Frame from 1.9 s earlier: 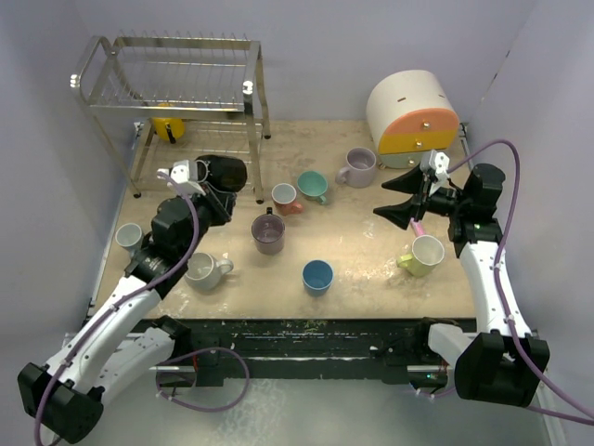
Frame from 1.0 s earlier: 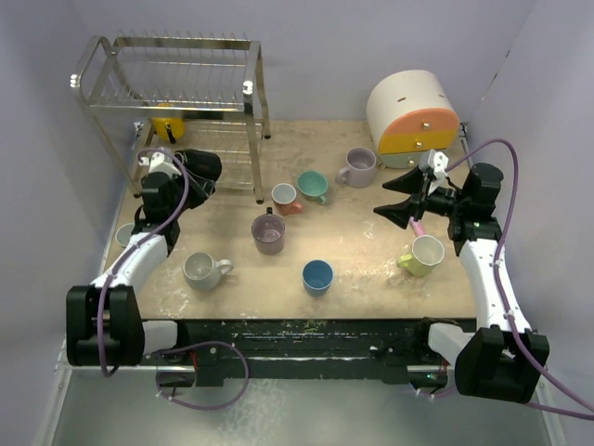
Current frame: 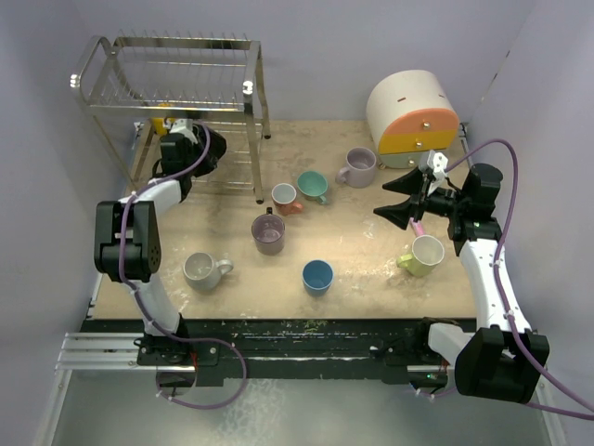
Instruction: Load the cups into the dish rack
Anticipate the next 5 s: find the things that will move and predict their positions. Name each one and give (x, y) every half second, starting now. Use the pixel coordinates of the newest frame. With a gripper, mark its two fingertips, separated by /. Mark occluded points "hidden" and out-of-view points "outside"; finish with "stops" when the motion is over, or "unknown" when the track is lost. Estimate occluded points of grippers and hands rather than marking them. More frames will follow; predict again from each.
black mug: (207, 144) (202, 136) (197, 128) (196, 126) stops
robot's left gripper: (212, 160)/(215, 159) (207, 149)/(211, 148) (199, 147)/(203, 147) (196, 141)/(199, 141) (189, 134)/(203, 133) (191, 148)/(210, 147) (199, 169)/(209, 169) (200, 180)/(200, 180) (199, 188)/(199, 188) (204, 209)/(207, 209) (211, 227)/(224, 226)

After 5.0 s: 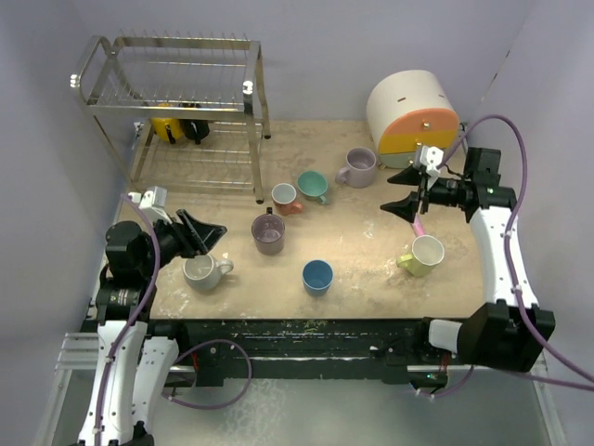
pale yellow-green mug: (423, 256) (423, 256) (423, 256) (423, 256) (423, 256) (423, 247) (423, 235) (419, 216) (397, 198) (378, 189) (371, 198)
robot's left gripper: (210, 228)/(225, 227) (211, 231)/(230, 230) (222, 237)/(235, 234) (229, 241)/(238, 241) (232, 244)/(240, 247) (232, 245)/(240, 249) (233, 245)/(240, 248) (233, 240)/(237, 245) (237, 235)/(240, 238) (311, 253)/(318, 258) (355, 242)/(360, 237)
robot's right gripper: (381, 205)/(387, 181) (384, 212)/(388, 188) (401, 219)/(407, 190) (411, 234)/(425, 212) (428, 242)/(445, 224) (428, 255)/(440, 243) (431, 250)/(433, 248) (422, 205)/(423, 203) (400, 179)/(401, 177) (384, 172)/(386, 169) (377, 185)/(378, 182)

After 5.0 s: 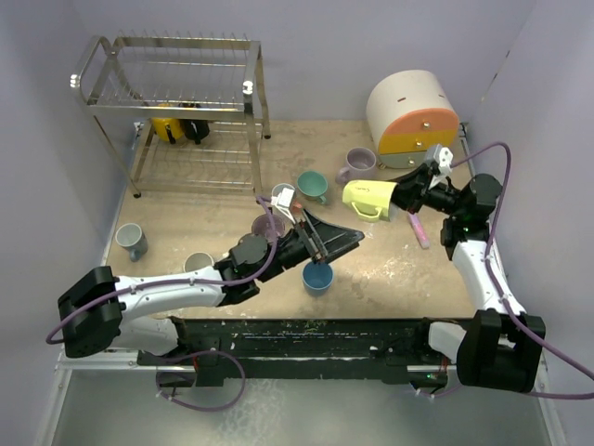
pale yellow-green mug: (370, 199) (369, 203) (370, 204) (370, 205) (366, 203) (361, 201) (354, 202) (340, 206) (319, 206) (303, 206) (284, 200)
robot's left gripper: (358, 241)/(362, 234) (375, 235)/(382, 218) (381, 232)/(385, 219) (380, 227)/(382, 215) (383, 221)/(383, 217) (380, 221)/(381, 217) (365, 221)/(366, 218) (351, 227)/(352, 225) (328, 228)/(330, 227) (304, 225)/(307, 226) (283, 222)/(286, 223)
robot's right gripper: (377, 186)/(378, 183) (376, 189)/(378, 186) (376, 192)/(377, 189) (376, 192)/(377, 188) (378, 191)/(379, 188) (377, 191)/(379, 187) (373, 205)/(380, 183) (373, 207)/(379, 182) (373, 212)/(378, 187) stops

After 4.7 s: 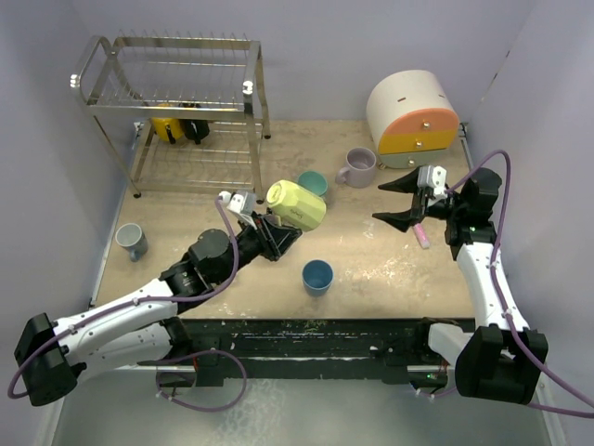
pale yellow-green mug: (296, 206) (274, 195) (244, 184) (212, 176) (207, 162) (218, 146) (221, 135) (221, 129) stops
robot's left gripper: (297, 227)/(300, 228) (271, 215)/(275, 216) (244, 204)/(248, 204) (217, 195)/(220, 194) (213, 181)/(216, 180) (223, 160)/(226, 159) (224, 142)/(227, 142) (217, 140)/(221, 140) (205, 135)/(225, 137) (204, 159)/(225, 162) (205, 182)/(226, 184)

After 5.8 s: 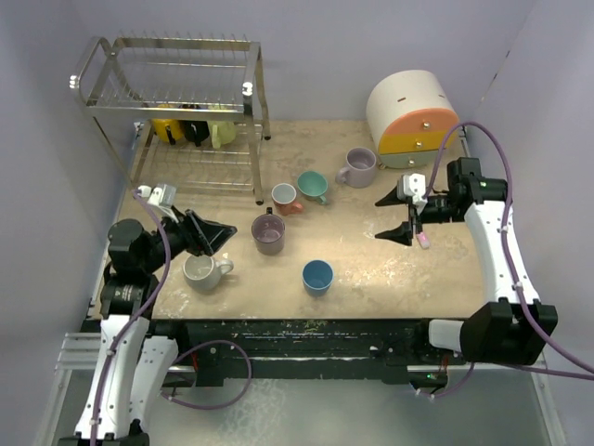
large light lavender mug: (358, 167) (358, 167) (358, 167) (358, 167) (358, 167) (358, 168) (358, 168) (359, 174) (360, 187) (361, 201) (359, 216)
robot's left gripper: (220, 223)/(235, 227) (210, 229)/(229, 233) (216, 236)/(229, 236) (222, 237)/(232, 234) (221, 239)/(232, 238) (220, 241)/(232, 239) (220, 241)/(232, 239) (219, 244)/(232, 243) (223, 247)/(234, 248) (226, 242)/(234, 245) (230, 238)/(236, 239)
robot's right gripper: (375, 234)/(375, 205) (369, 222)/(373, 194) (350, 232)/(353, 204) (347, 184)/(359, 158) (351, 153)/(360, 128) (361, 158)/(366, 143) (363, 157)/(367, 144) (365, 156)/(365, 156) (368, 171)/(368, 170) (368, 190)/(368, 190) (366, 206)/(369, 202)

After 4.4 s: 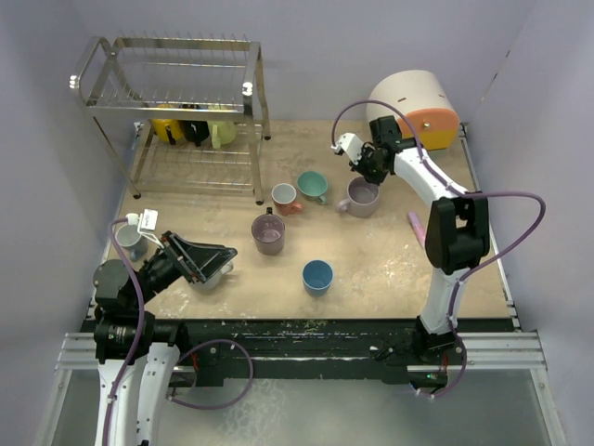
large light lavender mug: (361, 197) (360, 212) (359, 219) (362, 214) (370, 199) (361, 184) (353, 170) (350, 180) (343, 187) (312, 194) (280, 201)
robot's left gripper: (225, 245)/(234, 248) (229, 237)/(235, 239) (231, 237)/(236, 238) (238, 234)/(241, 233) (301, 245)/(309, 244) (339, 232)/(340, 228) (339, 220)/(332, 204) (350, 212)/(345, 196) (362, 205)/(361, 202) (348, 212)/(347, 209) (295, 229)/(295, 227)
robot's right gripper: (368, 181)/(368, 181) (367, 204)/(368, 201) (366, 210)/(370, 204) (371, 206)/(372, 206) (379, 181)/(380, 181) (369, 148)/(370, 148) (363, 147)/(363, 146) (359, 152)/(359, 151) (358, 163)/(358, 162) (357, 191)/(361, 156) (362, 202)/(372, 164)

